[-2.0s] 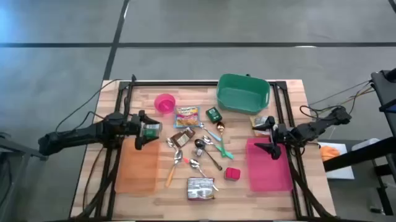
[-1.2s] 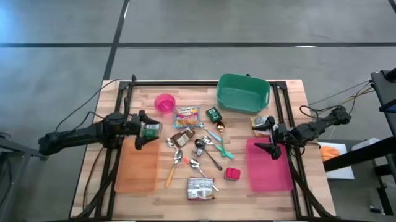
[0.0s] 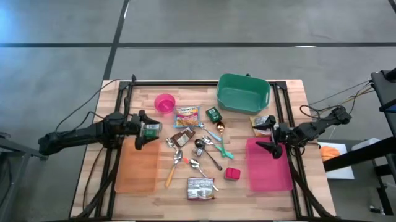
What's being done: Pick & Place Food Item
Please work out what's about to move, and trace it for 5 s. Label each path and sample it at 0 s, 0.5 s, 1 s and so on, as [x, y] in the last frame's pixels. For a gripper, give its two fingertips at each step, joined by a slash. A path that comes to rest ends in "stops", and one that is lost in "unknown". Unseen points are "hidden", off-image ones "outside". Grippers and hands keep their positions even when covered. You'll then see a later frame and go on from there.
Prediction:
robot's left gripper: [160, 124]/[159, 138] [160, 124]/[159, 138] [160, 124]/[159, 138] [159, 118]/[159, 128] [162, 108]/[164, 118] [163, 106]/[166, 114] stops
robot's right gripper: [255, 142]/[253, 128] [258, 139]/[257, 123] [254, 124]/[258, 110] [254, 122]/[262, 115] [253, 121]/[259, 116] [249, 122]/[257, 121] [244, 128]/[255, 125] [249, 131]/[262, 126] [252, 131]/[264, 125] [252, 131]/[264, 124] [254, 129]/[261, 125]

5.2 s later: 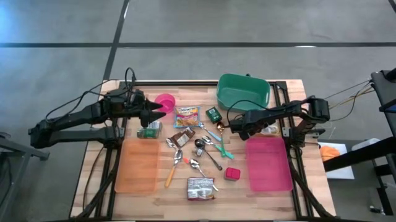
yellow and white snack packet: [266, 125] [265, 125] [262, 126] [255, 125] [248, 122] [241, 109] [232, 93] [229, 87] [229, 89] [228, 92] [229, 94]
robot's right gripper: [255, 128]/[260, 125] [256, 127]/[257, 126] [253, 127]/[253, 127] [251, 126]/[251, 126] [248, 121]/[248, 121] [239, 112]/[239, 112] [232, 91]/[232, 91] [227, 85]/[227, 85] [224, 90]/[224, 90] [224, 91]/[224, 91] [221, 92]/[225, 92]

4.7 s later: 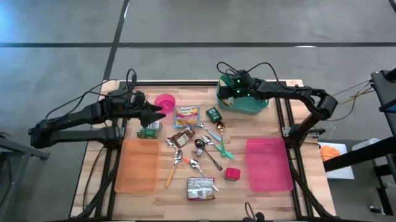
robot's right gripper: [223, 92]/[224, 92] [220, 93]/[226, 92] [221, 106]/[224, 101] [232, 140]/[233, 131] [238, 163]/[239, 153] [237, 178]/[238, 168] [233, 180]/[234, 170] [232, 178]/[234, 168] [231, 180]/[231, 170] [233, 181]/[233, 168] [230, 177]/[229, 161]

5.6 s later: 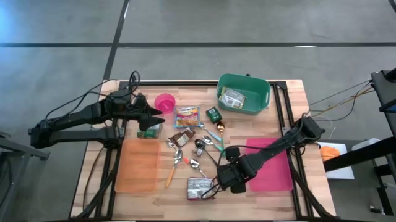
robot's right gripper: [231, 178]/[229, 162] [232, 175]/[231, 167] [233, 171]/[233, 162] [245, 151]/[247, 142] [257, 146]/[262, 138] [261, 146]/[269, 143] [260, 149]/[268, 147] [257, 151]/[265, 150] [254, 149]/[265, 147] [252, 148]/[264, 145] [251, 145]/[262, 141]

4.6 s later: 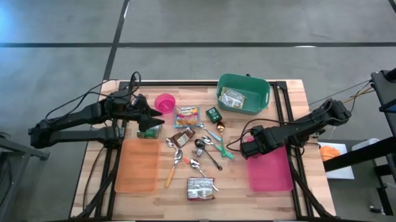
gold spoon with green handle: [222, 139] [222, 139] [222, 139] [222, 139] [222, 139] [222, 139] [221, 139] [221, 139] [221, 139] [221, 138] [210, 130]
robot's right gripper: [252, 148]/[264, 145] [248, 143]/[259, 139] [240, 138]/[252, 135] [227, 128]/[237, 124] [218, 136]/[228, 131] [218, 135]/[225, 132] [219, 133]/[223, 131] [218, 134]/[222, 132] [219, 134]/[223, 132] [220, 133]/[220, 133] [214, 131]/[214, 131]

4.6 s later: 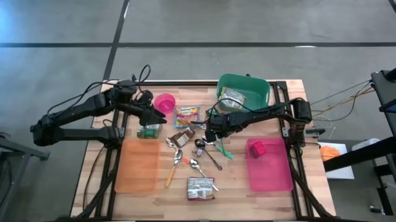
gold spoon with green handle: [221, 138] [208, 128] [194, 118] [187, 110] [181, 103] [179, 102] [178, 103] [176, 104] [169, 110] [156, 121] [144, 132]
robot's left gripper: [165, 117]/[167, 122] [165, 117]/[167, 122] [168, 114]/[168, 120] [175, 110]/[175, 119] [184, 109]/[181, 119] [184, 112]/[182, 117] [183, 117]/[182, 117] [182, 118]/[182, 118] [171, 119]/[171, 119] [152, 131]/[152, 131] [143, 144]/[143, 144]
robot's right gripper: [219, 133]/[219, 133] [212, 128]/[212, 128] [189, 113]/[189, 113] [179, 100]/[179, 100] [175, 97]/[175, 97] [174, 97]/[174, 97] [173, 97]/[173, 97] [172, 101]/[173, 98] [171, 102]/[174, 96] [174, 102]/[178, 97] [177, 105]/[182, 100]

